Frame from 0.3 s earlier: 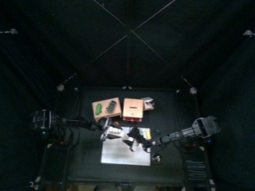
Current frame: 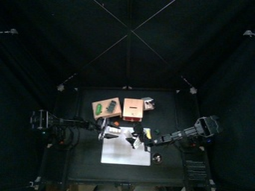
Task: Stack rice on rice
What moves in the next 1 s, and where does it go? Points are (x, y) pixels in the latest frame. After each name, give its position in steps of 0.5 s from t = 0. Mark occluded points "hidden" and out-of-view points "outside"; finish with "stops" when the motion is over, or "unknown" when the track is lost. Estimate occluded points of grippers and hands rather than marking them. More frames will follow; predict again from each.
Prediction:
small white rice block: (128, 135) (141, 132) (137, 132)
robot's right gripper: (130, 137) (143, 136) (139, 137)

